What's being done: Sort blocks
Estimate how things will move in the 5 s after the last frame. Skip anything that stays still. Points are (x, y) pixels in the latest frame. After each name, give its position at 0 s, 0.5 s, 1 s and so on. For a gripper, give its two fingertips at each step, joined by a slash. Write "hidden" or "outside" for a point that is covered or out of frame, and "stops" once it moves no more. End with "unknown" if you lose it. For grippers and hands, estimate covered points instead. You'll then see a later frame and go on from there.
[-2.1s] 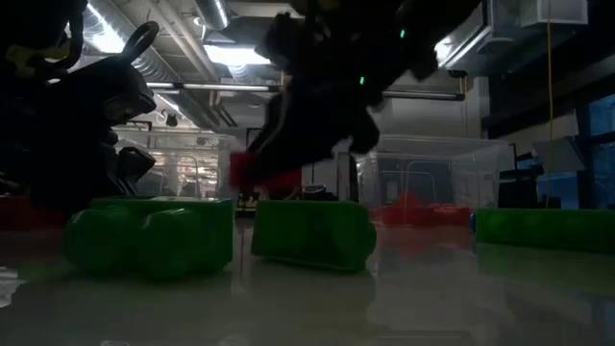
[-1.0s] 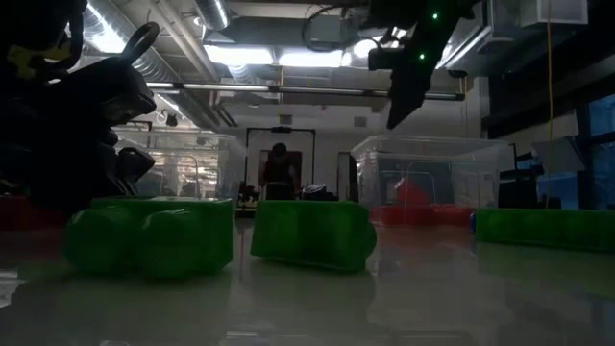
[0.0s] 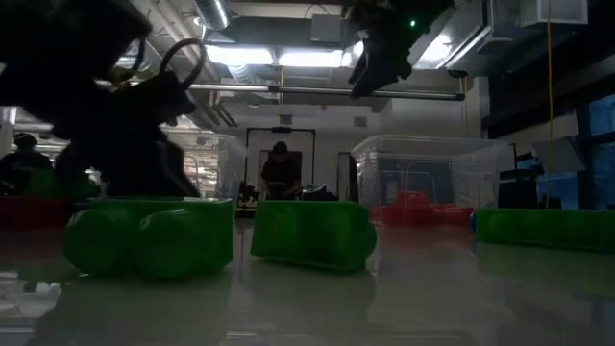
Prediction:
green block: (61, 185) (61, 185) (57, 184) (53, 184) (60, 183) (88, 189) (88, 194) hidden hidden hidden hidden
long red block: (31, 213) (31, 213) (31, 213) (31, 213) (31, 213) (31, 213) (33, 213) (38, 213) (40, 213) (44, 214) (50, 214)
robot's left gripper: (209, 212)/(203, 217) (146, 147)/(146, 144) (57, 176)/(67, 175) (70, 145)/(74, 136) (49, 181)/(59, 183) (97, 175)/(108, 175) (109, 199)/(109, 197) (150, 171)/(157, 166) (69, 191)/(85, 191) (130, 183)/(123, 176) (122, 184)/(119, 182)
robot's right gripper: (352, 96)/(350, 81) (360, 84)/(352, 69) (358, 87)/(346, 68) (358, 94)/(346, 74) (358, 94)/(345, 75) (358, 103)/(343, 82) stops

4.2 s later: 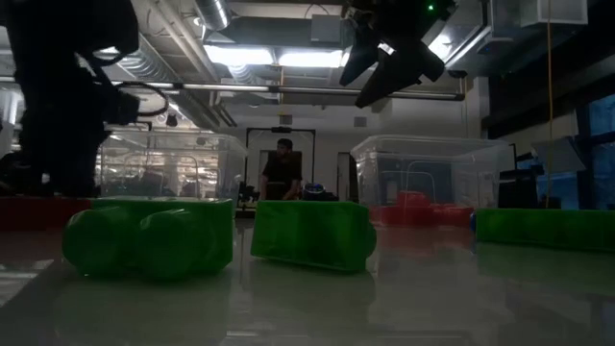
long red block: (40, 213) (47, 214) (53, 215) (57, 214) (58, 205) (73, 175) (118, 107) (166, 63) (179, 57) (191, 62) (229, 69)
robot's left gripper: (82, 199)/(94, 198) (125, 172)/(120, 163) (113, 192)/(110, 203) (105, 198)/(104, 214) (100, 206)/(100, 210) (87, 182)/(87, 182) (145, 97)/(144, 97) (185, 69)/(185, 69) (196, 60)/(195, 59) (203, 64)/(202, 62) (181, 62)/(175, 54)
robot's right gripper: (357, 107)/(342, 85) (357, 107)/(342, 85) (357, 107)/(342, 85) (357, 106)/(342, 85) (357, 106)/(342, 85) (355, 104)/(338, 85) (266, 77)/(257, 66) (207, 65)/(210, 69) (185, 35)/(194, 43) (186, 39)/(189, 39) (229, 52)/(230, 46)

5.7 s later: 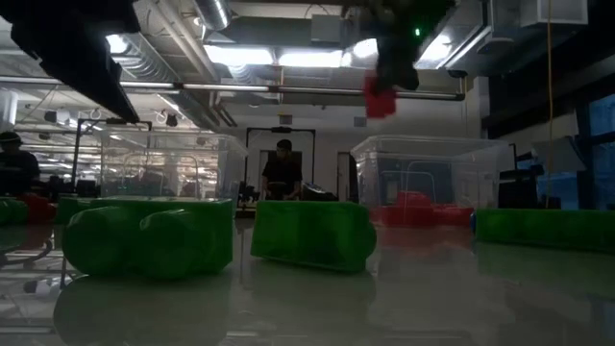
long red block: (380, 94) (392, 161) (406, 189) (409, 195) stops
small red block: (36, 209) (36, 209) (36, 209) (36, 209) (36, 209) (36, 209) (33, 209) (17, 200) (36, 185) (124, 137) (207, 70)
robot's left gripper: (139, 122)/(135, 119) (137, 125)/(133, 123) (115, 137)/(112, 138) (77, 162)/(75, 167) (61, 182)/(55, 189) (34, 202)/(20, 212) (37, 202)/(26, 214) (36, 206)/(35, 206) (55, 196)/(55, 197) (141, 141)/(141, 141) (235, 62)/(235, 62)
robot's right gripper: (374, 96)/(374, 87) (387, 140)/(388, 130) (383, 126)/(382, 112) (347, 93)/(341, 76) (343, 116)/(330, 95) (355, 131)/(339, 110) (354, 131)/(338, 109) (355, 132)/(339, 111) (369, 132)/(348, 111) (367, 122)/(349, 97) (334, 107)/(321, 89)

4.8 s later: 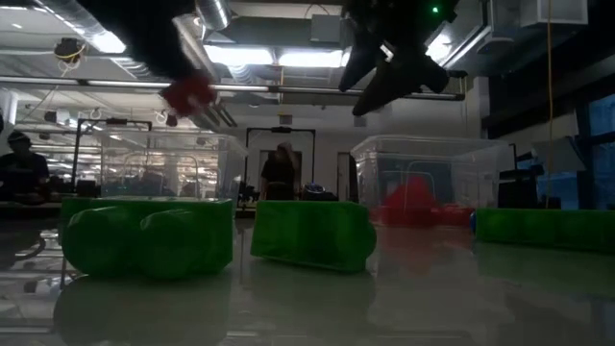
small red block: (188, 94) (224, 46) (222, 47) (228, 48) (243, 50) (259, 51) (290, 77) (346, 139) (391, 192) (392, 201) (392, 201)
robot's left gripper: (210, 87)/(210, 87) (232, 35)/(232, 35) (235, 39)/(235, 38) (236, 40)/(236, 39) (235, 37)/(235, 37) (234, 48)/(227, 36) (221, 57)/(213, 46) (221, 57)/(213, 45) (221, 58)/(213, 46) (220, 61)/(212, 50) (228, 72)/(218, 62)
robot's right gripper: (354, 114)/(340, 90) (274, 76)/(275, 74) (240, 74)/(250, 80) (194, 47)/(209, 57) (199, 47)/(205, 51) (205, 57)/(211, 58) (302, 60)/(306, 55) (387, 106)/(390, 99) (380, 140)/(386, 127) (354, 118)/(348, 103) (329, 131)/(317, 114)

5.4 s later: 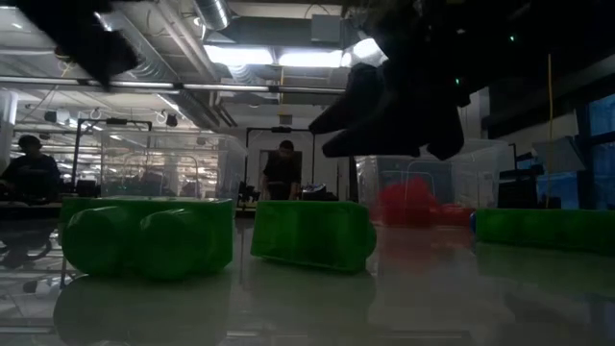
blue block: hidden hidden hidden (7, 219) (14, 219) (15, 219) stops
red block: hidden hidden hidden hidden hidden hidden hidden hidden hidden (133, 35) (196, 40)
robot's left gripper: (99, 94)/(75, 72) outside outside outside outside outside outside outside (17, 108)/outside (147, 38)/(136, 30) (204, 49)/(199, 37)
robot's right gripper: (323, 153)/(310, 131) (321, 154)/(308, 131) (319, 151)/(307, 129) (319, 151)/(307, 129) (319, 151)/(307, 129) (319, 151)/(307, 129) (319, 151)/(307, 129) (318, 150)/(307, 128) (319, 151)/(307, 128) (307, 130)/(297, 98) (281, 90)/(278, 46)

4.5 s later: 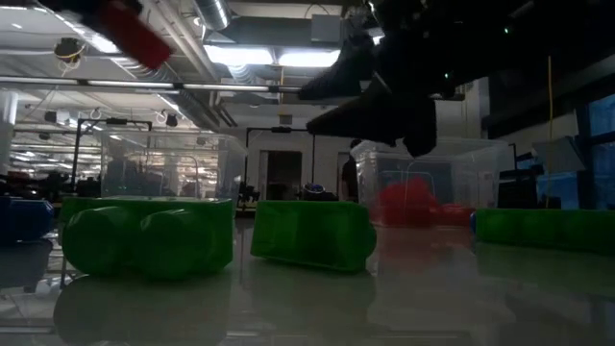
red block: (133, 35) (200, 40) (207, 36) (201, 14) (206, 9) (257, 36) (302, 84) (338, 135) (374, 186) (386, 203) (386, 203)
robot's left gripper: (154, 37)/(143, 29) (205, 51)/(200, 39) (207, 51)/(203, 38) (203, 38)/(197, 24) (208, 49)/(199, 23) (202, 69)/(192, 46) (201, 73)/(191, 51) (200, 77)/(190, 57) (200, 77)/(190, 57) (200, 76)/(190, 58) (200, 79)/(189, 62)
robot's right gripper: (305, 127)/(297, 94) (276, 88)/(273, 42) (203, 55)/outside (194, 37)/(196, 14) (200, 40)/(202, 18) (257, 49)/(255, 32) (315, 112)/(312, 98) (390, 130)/(388, 121) (401, 150)/(398, 136) (340, 123)/(334, 104) (300, 115)/(296, 97)

